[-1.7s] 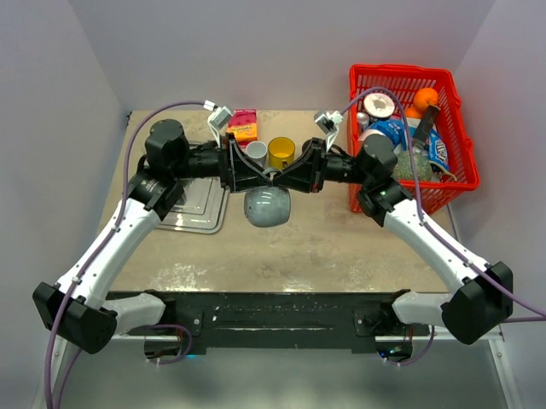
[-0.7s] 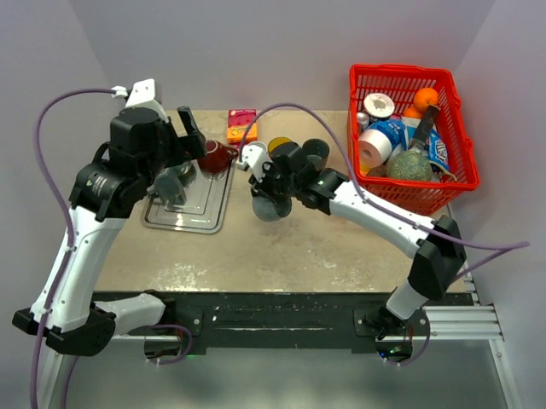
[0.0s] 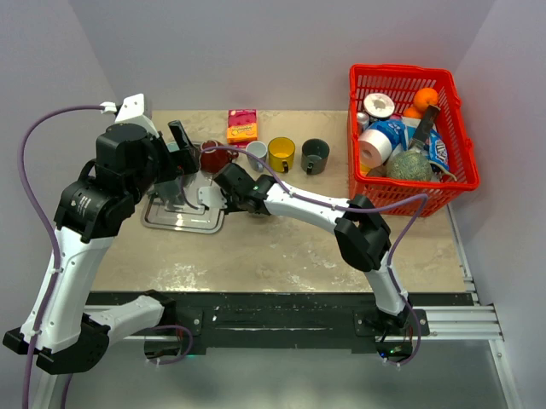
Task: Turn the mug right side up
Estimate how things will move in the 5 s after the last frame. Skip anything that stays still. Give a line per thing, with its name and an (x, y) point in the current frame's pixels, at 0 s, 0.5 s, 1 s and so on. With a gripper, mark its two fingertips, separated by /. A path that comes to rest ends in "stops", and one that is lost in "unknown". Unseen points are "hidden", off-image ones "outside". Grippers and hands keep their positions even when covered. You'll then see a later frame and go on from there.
robot's left gripper: (163, 158)/(199, 151) (168, 164)/(203, 157) (170, 167)/(205, 161) (170, 168)/(205, 162) (171, 161)/(206, 155) (149, 178)/(178, 163) (119, 202)/(134, 175) (136, 210)/(136, 183) (146, 203)/(142, 180) (152, 189)/(150, 179) (152, 179)/(152, 176)
robot's right gripper: (246, 198)/(245, 193) (235, 198)/(235, 194) (231, 203)/(229, 193) (232, 210)/(229, 193) (234, 199)/(246, 169) (294, 176)/(324, 164) (298, 168)/(330, 161) (301, 169)/(334, 162) stops

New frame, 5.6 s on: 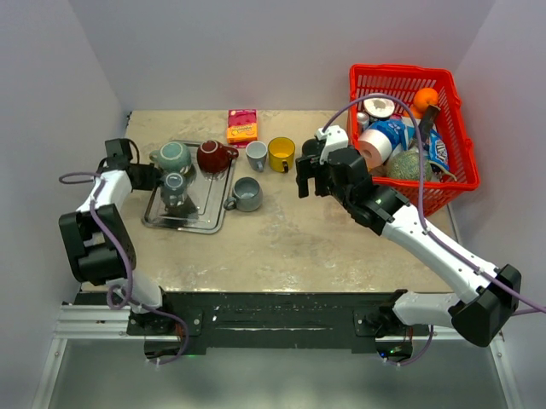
tall grey mug with white interior: (173, 188) (179, 190) (209, 179) (223, 198) (228, 207) (229, 212) (244, 201) (289, 193) (297, 187) (287, 194) (280, 195)
robot's left gripper: (161, 179)/(161, 176) (172, 174)/(174, 171) (210, 162)/(211, 161) (222, 187)/(222, 191) (225, 197)/(225, 201) (228, 199)/(228, 202) (234, 182)/(232, 202) (209, 161)/(231, 167) (188, 167)/(216, 166) (190, 170)/(216, 165) (187, 173)/(212, 167)
robot's right gripper: (298, 178)/(329, 170) (280, 181)/(308, 169) (252, 182)/(266, 157) (248, 188)/(252, 154) (245, 192)/(239, 160) (228, 193)/(227, 185) (238, 184)/(239, 179) (285, 187)/(286, 183) (289, 189)/(289, 185) (279, 202)/(277, 198) (270, 200)/(268, 197)

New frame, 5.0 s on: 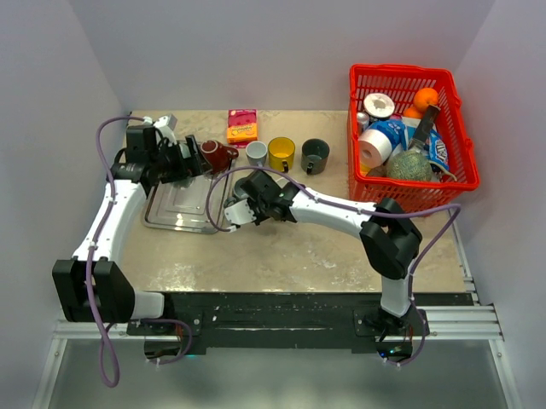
teal green mug: (174, 158) (174, 158) (174, 158) (174, 158) (174, 158) (174, 158) (174, 158) (175, 158) (176, 160) (177, 166) (206, 166)
robot's left gripper: (187, 173)/(211, 167) (184, 174)/(208, 167) (182, 174)/(206, 167) (158, 168)/(183, 155) (135, 170)/(148, 144) (148, 168)/(151, 143) (156, 168)/(156, 152) (157, 162)/(157, 152) (158, 152)/(158, 149) (165, 151)/(166, 148) (224, 140)/(227, 139)
robot's right gripper: (269, 200)/(268, 197) (266, 200)/(260, 185) (272, 216)/(265, 186) (281, 177)/(303, 149) (291, 175)/(319, 152) (300, 177)/(330, 155) (306, 174)/(336, 153) (309, 175)/(339, 154) (312, 176)/(343, 155) (291, 182)/(320, 160) (257, 178)/(284, 157)

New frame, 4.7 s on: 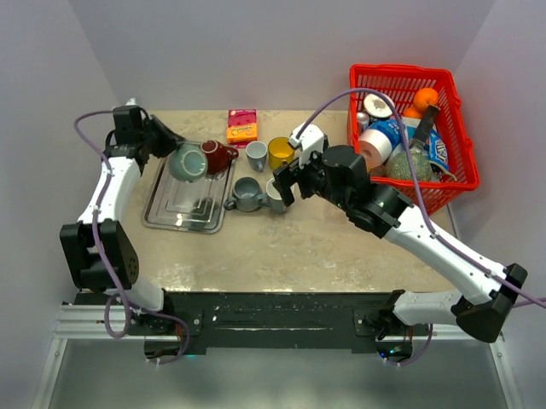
teal green mug: (187, 162) (222, 170) (241, 193) (246, 206) (246, 211) (245, 213) (244, 213) (247, 213) (258, 215) (286, 215) (318, 203)
robot's left gripper: (182, 142)/(184, 140) (230, 147)/(231, 147) (250, 186)/(250, 188) (263, 203)/(263, 205) (260, 202)/(261, 204) (261, 206)/(263, 208) (260, 204)/(262, 205) (260, 203)/(261, 205) (256, 189)/(268, 201) (253, 177)/(269, 195) (248, 164)/(268, 182)
robot's right gripper: (274, 182)/(301, 161) (257, 158)/(285, 140) (255, 147)/(280, 141) (253, 179)/(275, 179) (254, 189)/(270, 192) (249, 193)/(259, 195) (249, 193)/(256, 194) (250, 193)/(253, 193) (261, 198)/(266, 199) (291, 194)/(296, 195) (326, 193)/(331, 193)

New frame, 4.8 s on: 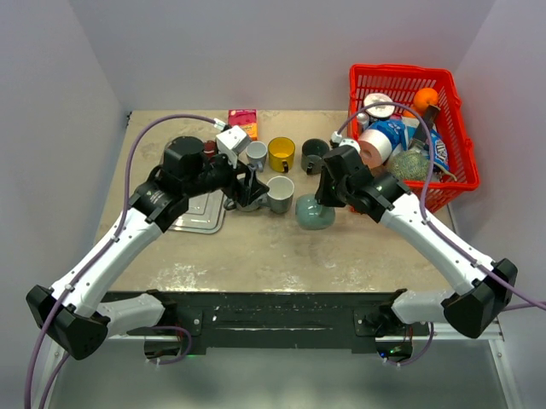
teal green mug: (315, 211) (323, 190) (321, 187) (320, 186) (318, 186) (315, 189) stops
robot's left gripper: (249, 169)/(268, 187) (246, 165)/(266, 182) (244, 168)/(266, 183) (244, 170)/(265, 186) (244, 172)/(266, 187) (245, 174)/(267, 188) (244, 176)/(266, 189) (234, 171)/(261, 182) (206, 162)/(230, 145) (220, 160)/(230, 134) (223, 168)/(227, 143)
robot's right gripper: (318, 195)/(323, 196) (328, 180)/(332, 180) (324, 182)/(329, 183) (323, 178)/(327, 179) (322, 182)/(327, 182) (309, 194)/(318, 195) (310, 209)/(323, 209) (302, 195)/(332, 195) (301, 186)/(333, 187) (312, 196)/(343, 199) (318, 204)/(350, 207)

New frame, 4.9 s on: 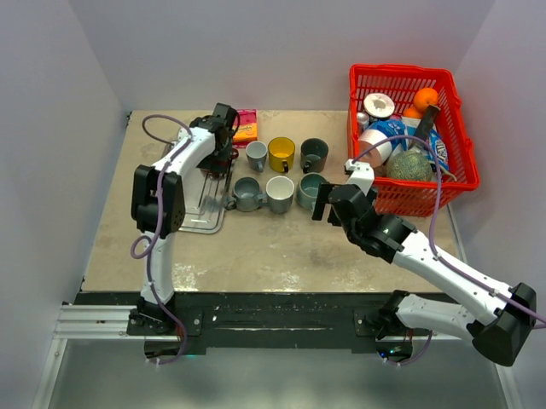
dark red flowered mug: (215, 157) (214, 157) (210, 163) (206, 168) (202, 172) (200, 180) (200, 180) (199, 179) (201, 172) (213, 142) (240, 123)
robot's left gripper: (222, 168)/(227, 143) (220, 165)/(223, 147) (218, 158)/(219, 153) (217, 159)/(217, 155) (212, 166)/(213, 162) (209, 178)/(211, 174) (208, 180)/(212, 173) (210, 178)/(211, 176) (207, 180)/(209, 177) (217, 155)/(220, 153) (240, 148)/(242, 148)
robot's right gripper: (318, 203)/(350, 206) (322, 206)/(354, 209) (322, 206)/(354, 210) (323, 208)/(355, 212) (322, 209)/(353, 213) (318, 209)/(350, 213) (318, 209)/(349, 213) (318, 209)/(349, 213) (317, 209)/(348, 213) (287, 204)/(315, 201) (255, 199)/(274, 189)

